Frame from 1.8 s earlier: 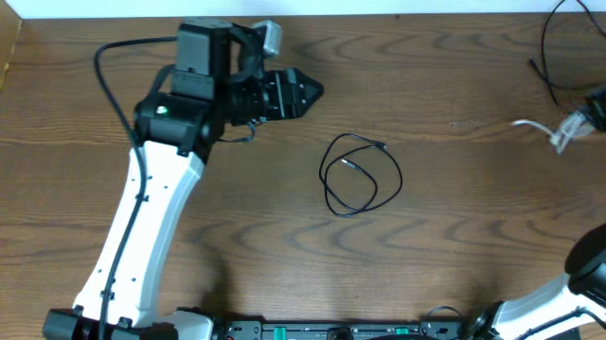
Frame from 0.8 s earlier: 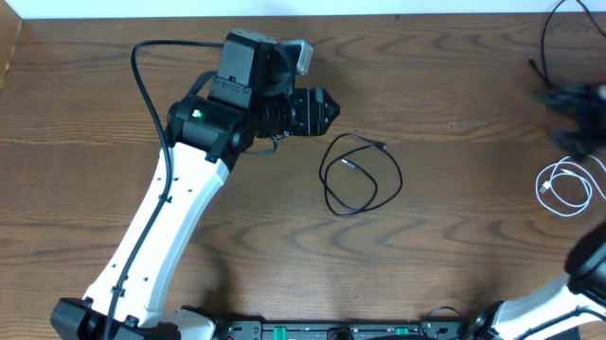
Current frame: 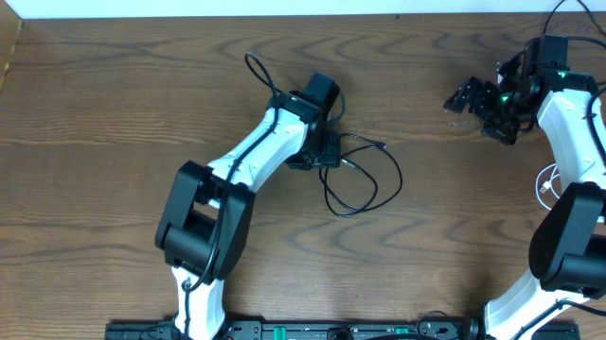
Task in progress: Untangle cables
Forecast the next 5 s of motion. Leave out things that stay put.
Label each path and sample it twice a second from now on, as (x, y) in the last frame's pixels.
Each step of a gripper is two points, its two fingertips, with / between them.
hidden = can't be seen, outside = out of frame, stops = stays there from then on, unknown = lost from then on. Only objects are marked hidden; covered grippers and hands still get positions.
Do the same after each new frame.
coiled black cable: (359, 175) (359, 175) (356, 174) (352, 174) (337, 163) (330, 154) (330, 154) (358, 142) (419, 117) (481, 93) (514, 85)
robot's left gripper: (311, 163)/(334, 162) (315, 168)/(338, 170) (321, 171)/(330, 172) (324, 169)/(325, 169) (330, 114)/(332, 114) (331, 107)/(333, 107) (331, 107)/(333, 107) (329, 112)/(331, 112) (305, 128)/(342, 127) stops
robot's right gripper: (446, 105)/(480, 128) (447, 106)/(482, 128) (447, 106)/(482, 128) (425, 108)/(455, 122) (385, 118)/(406, 121) (358, 141)/(388, 148) (345, 171)/(368, 178) (348, 178)/(348, 178) (412, 110)/(412, 110) (528, 63)/(528, 63) (560, 56)/(560, 56)

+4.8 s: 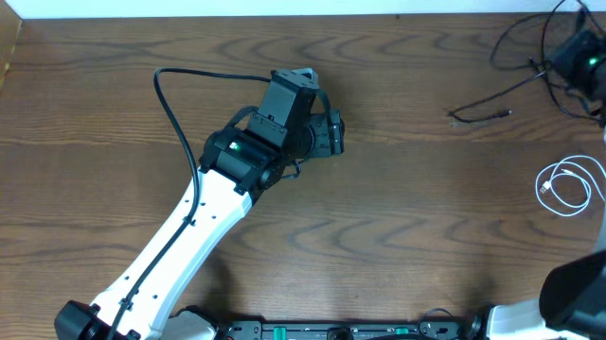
coiled black cable: (513, 79) (515, 91) (539, 96) (578, 95) (538, 87) (508, 125) stops
robot's left gripper: (305, 128)/(343, 126) (308, 128)/(345, 126) (309, 124)/(346, 122) (312, 118)/(349, 116) (312, 118)/(349, 116) (312, 117)/(349, 115) (314, 111)/(350, 117) (314, 106)/(360, 132) stops
robot's right gripper: (566, 49)/(566, 49) (552, 73)/(552, 73) outside outside (576, 81)/(576, 82) (543, 91)/(563, 129) (546, 70)/(571, 108) (478, 115)/(526, 131) (480, 142)/(534, 156) (491, 127)/(547, 138) (495, 135)/(558, 137)

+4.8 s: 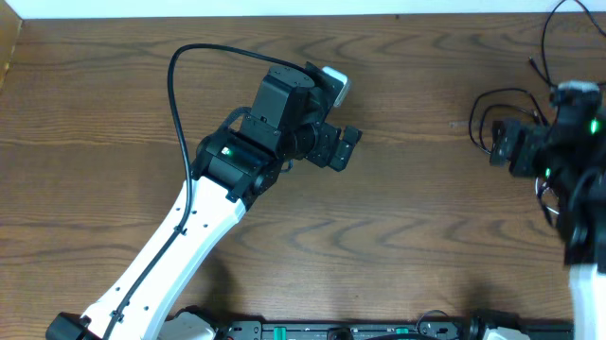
robot's left gripper: (315, 108)/(360, 135) (315, 108)/(360, 135) (315, 108)/(360, 135) (315, 108)/(360, 135) (315, 108)/(360, 135) (307, 120)/(351, 145) (253, 50)/(305, 69) (191, 61)/(248, 75) (177, 123)/(232, 132) (170, 163)/(225, 168) (174, 180)/(226, 183)
robot's right gripper: (495, 124)/(555, 128) (483, 165)/(545, 164) (461, 185)/(517, 182) (454, 191)/(507, 188) stops

